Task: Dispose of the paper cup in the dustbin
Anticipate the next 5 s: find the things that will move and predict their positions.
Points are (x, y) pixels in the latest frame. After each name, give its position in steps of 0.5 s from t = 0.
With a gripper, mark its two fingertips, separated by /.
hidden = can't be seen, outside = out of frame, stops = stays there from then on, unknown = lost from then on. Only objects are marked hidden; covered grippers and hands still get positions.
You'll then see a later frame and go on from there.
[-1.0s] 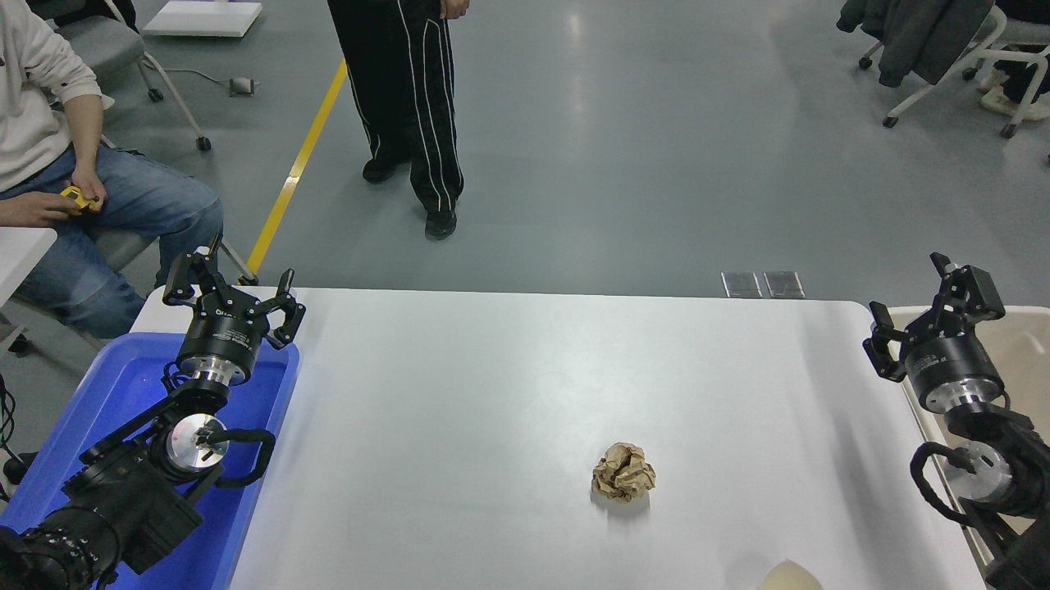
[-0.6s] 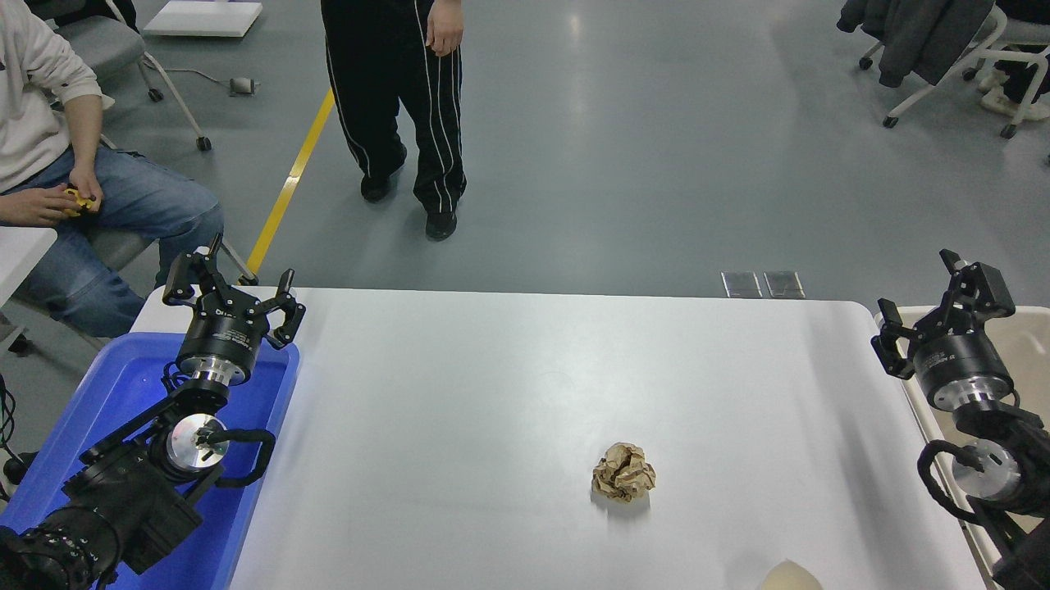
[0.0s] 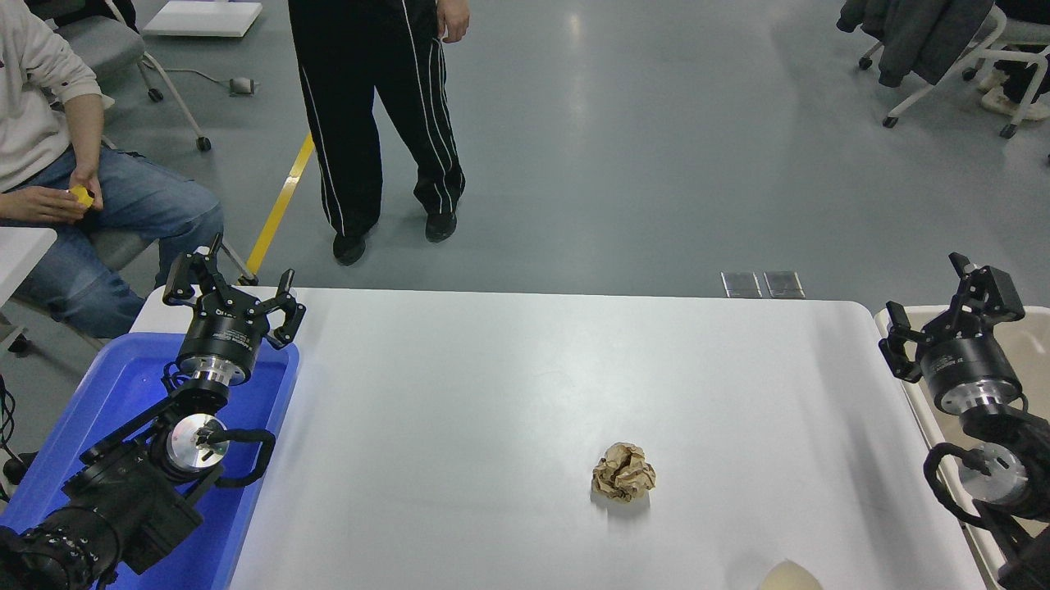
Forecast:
robot's right gripper: (961, 250)/(900, 294) (956, 256)/(895, 300) (956, 252)/(895, 296) (966, 242)/(905, 287) (914, 212)/(890, 269) (793, 318)/(839, 335) (811, 497)/(859, 483) (803, 584)/(850, 566) (795, 587)/(844, 573) outside/(799, 584) (792, 588)/(792, 588)

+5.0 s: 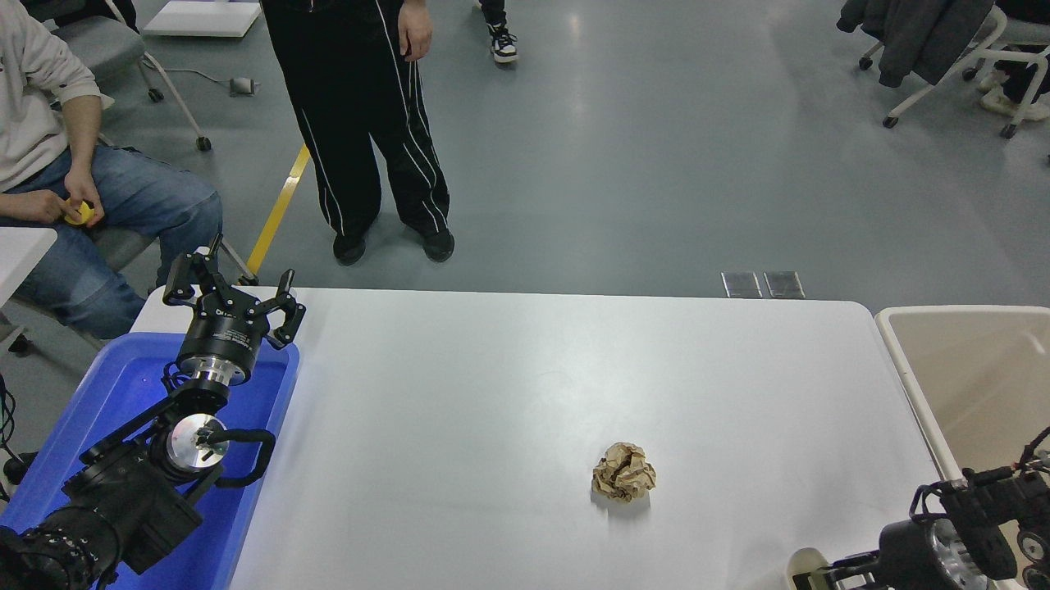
white paper cup: (779, 574) (774, 561) (760, 383) (785, 275) (850, 221) (1025, 234) hidden hidden (1029, 449) hidden hidden
robot's right gripper: (791, 588)/(791, 588) (787, 571)/(787, 571) (759, 412)/(759, 412) (786, 277)/(786, 277) (839, 232)/(839, 232) (1031, 226)/(1031, 226) outside outside (1044, 449)/outside (1023, 383)/outside (991, 185)/(987, 250)

